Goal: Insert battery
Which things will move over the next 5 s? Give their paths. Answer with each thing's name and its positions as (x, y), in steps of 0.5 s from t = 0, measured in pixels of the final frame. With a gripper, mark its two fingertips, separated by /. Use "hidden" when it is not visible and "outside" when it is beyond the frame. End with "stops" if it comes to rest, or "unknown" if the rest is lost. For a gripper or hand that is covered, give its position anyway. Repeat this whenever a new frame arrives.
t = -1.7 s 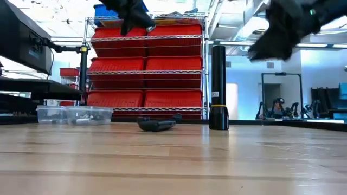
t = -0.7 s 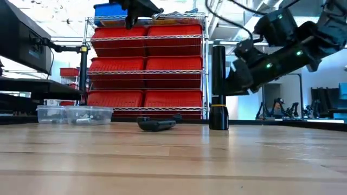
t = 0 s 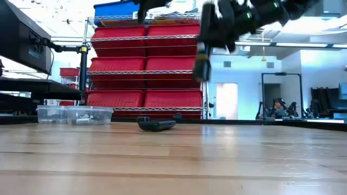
black flashlight: (204, 43) (192, 35) (188, 34) (198, 57) (206, 84) (206, 86) stops
silver battery: (169, 4) hidden hidden hidden (152, 5) (151, 7) (154, 15) (173, 72) (250, 125) (304, 130) (320, 129)
left gripper: (172, 0)/(169, 2) outside outside outside (155, 1)/(152, 3) (155, 2)/(152, 5) (155, 4)/(152, 4) (154, 6)/(150, 0) (150, 16)/(150, 8) (149, 21)/(151, 11) (149, 21)/(151, 11)
right gripper: (196, 38)/(198, 41) (182, 26)/(185, 28) (177, 25)/(180, 27) (187, 52)/(191, 54) (195, 77)/(199, 80) (192, 73)/(199, 77) (191, 57)/(199, 63) (196, 22)/(201, 32) (232, 41)/(240, 42) (282, 94)/(294, 91) (314, 128)/(323, 127)

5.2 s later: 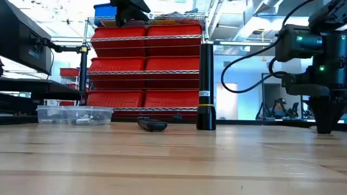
silver battery: (321, 129) (316, 129) (316, 129) (320, 129) (277, 90) (235, 37) hidden hidden hidden hidden hidden
right gripper: (321, 133)/(327, 133) (314, 122)/(329, 123) (308, 129)/(326, 130) (310, 132)/(321, 130) (269, 91)/(275, 92) (229, 33)/(232, 37) outside outside outside outside outside

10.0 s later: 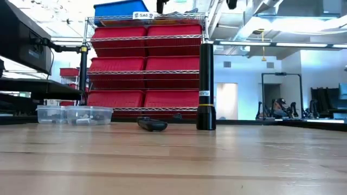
silver battery: hidden hidden hidden hidden hidden (197, 22) (203, 29) (206, 33) (206, 39) stops
left gripper: outside outside outside outside outside (203, 17)/(201, 18) (209, 23)/(206, 24) (212, 27)/(209, 29) (212, 34)/(209, 35) (212, 36)/(209, 37) (212, 37)/(209, 38)
right gripper: outside outside outside outside (228, 0)/(228, 0) (238, 5)/(236, 21) (238, 7)/(237, 27) stops

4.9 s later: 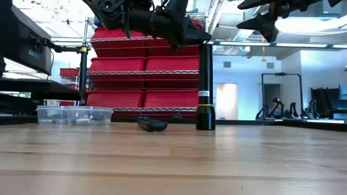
silver battery: (207, 41) hidden hidden (206, 38) (205, 38) (204, 37) (204, 37) (204, 37) (190, 101) (169, 123) hidden
left gripper: (212, 36)/(209, 37) (211, 41)/(208, 41) (213, 37)/(210, 38) (213, 35)/(210, 35) (209, 36)/(207, 38) (207, 29)/(202, 35) (205, 31)/(201, 37) (192, 37)/(189, 42) (190, 38)/(187, 44) (173, 53)/(168, 59) (162, 95)/(153, 101)
right gripper: (237, 7)/(236, 26) (237, 6)/(236, 26) (237, 6)/(236, 26) (237, 6)/(236, 26) (237, 6)/(236, 26) (237, 6)/(236, 26) (232, 12)/(233, 29) (213, 34)/(215, 39) (208, 35)/(210, 37) (214, 21)/(216, 25) (227, 30)/(231, 37)

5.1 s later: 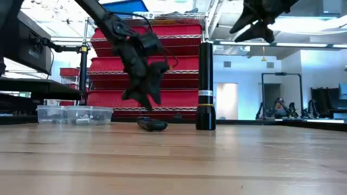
silver battery: hidden hidden hidden (175, 123) (177, 123) (178, 123) (173, 106) (179, 48) hidden hidden hidden
left gripper: (160, 105)/(151, 111) (164, 107)/(157, 111) (168, 109)/(163, 112) (172, 111)/(170, 112) (177, 120)/(174, 119) (178, 124)/(174, 123) (171, 108)/(168, 107) (176, 49)/(173, 50) outside outside outside
right gripper: (230, 33)/(235, 41) (232, 34)/(237, 43) (233, 36)/(239, 45) (235, 38)/(241, 47) (236, 38)/(241, 48) (237, 39)/(242, 49) (235, 32)/(240, 42) (228, 3)/(232, 17) outside outside outside

